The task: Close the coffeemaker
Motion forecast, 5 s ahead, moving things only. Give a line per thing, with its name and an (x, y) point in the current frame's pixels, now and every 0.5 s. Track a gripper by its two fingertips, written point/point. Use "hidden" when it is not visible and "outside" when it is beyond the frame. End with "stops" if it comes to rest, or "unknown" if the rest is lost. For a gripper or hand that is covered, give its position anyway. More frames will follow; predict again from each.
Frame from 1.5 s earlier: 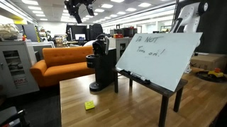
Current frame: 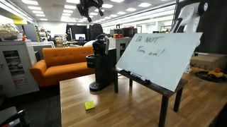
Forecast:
black and silver coffeemaker lid: (101, 45) (101, 45) (101, 45) (101, 45) (101, 45) (101, 45) (101, 45) (101, 45) (101, 46) (99, 49) (97, 52)
black robot gripper: (90, 22)/(103, 16) (100, 19)/(111, 12) (104, 22)/(116, 18) (108, 26)/(120, 22) (109, 31)/(120, 28) (109, 36)/(118, 33) (108, 36)/(114, 35) (107, 36)/(110, 36) (104, 38)/(106, 38) (98, 43)/(100, 43) (92, 48)/(94, 47)

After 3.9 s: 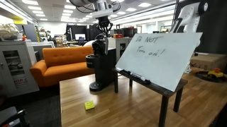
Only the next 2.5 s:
black and silver coffeemaker lid: (101, 45) (99, 48) (98, 51) (96, 53) stops
black robot gripper: (106, 37)/(107, 36) (100, 41)/(101, 41) (94, 46)/(95, 46) (89, 49)/(90, 49) (88, 45)/(89, 45) (86, 40)/(88, 40)

